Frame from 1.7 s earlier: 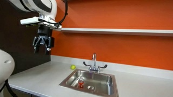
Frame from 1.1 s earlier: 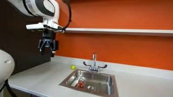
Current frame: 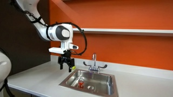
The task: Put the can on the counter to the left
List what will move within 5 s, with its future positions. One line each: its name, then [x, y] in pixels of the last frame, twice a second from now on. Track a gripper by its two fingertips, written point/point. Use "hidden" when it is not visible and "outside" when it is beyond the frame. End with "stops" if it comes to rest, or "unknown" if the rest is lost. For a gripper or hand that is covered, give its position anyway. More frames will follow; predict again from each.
gripper: [70, 72]/[62, 69] [75, 76]/[67, 74] [78, 79]/[71, 77] [80, 82]/[72, 79] [81, 83]/[73, 81] [82, 84]/[74, 82] [83, 85]/[75, 82] [83, 85]/[76, 83] [84, 85]/[77, 83] [84, 85]/[77, 82] [85, 85]/[78, 82]

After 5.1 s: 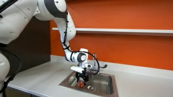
red soda can: [81, 85] [81, 85] [81, 84] [80, 82] [78, 77] [74, 73] [66, 72] [58, 72] [53, 72] [53, 73] [53, 74]
gripper: [85, 85]/[78, 82] [84, 86]/[79, 84] [84, 86]/[79, 84] [83, 83]/[79, 81] [81, 77]/[77, 75] [78, 71]/[74, 70] [71, 69]/[66, 68] [60, 69]/[55, 69] [57, 72]/[51, 71] [57, 73]/[52, 72] [58, 72]/[50, 71]

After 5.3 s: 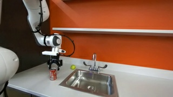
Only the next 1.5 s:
gripper: [58, 70]/[50, 69] [58, 64]/[50, 63] [59, 58]/[51, 58] [60, 55]/[52, 54]

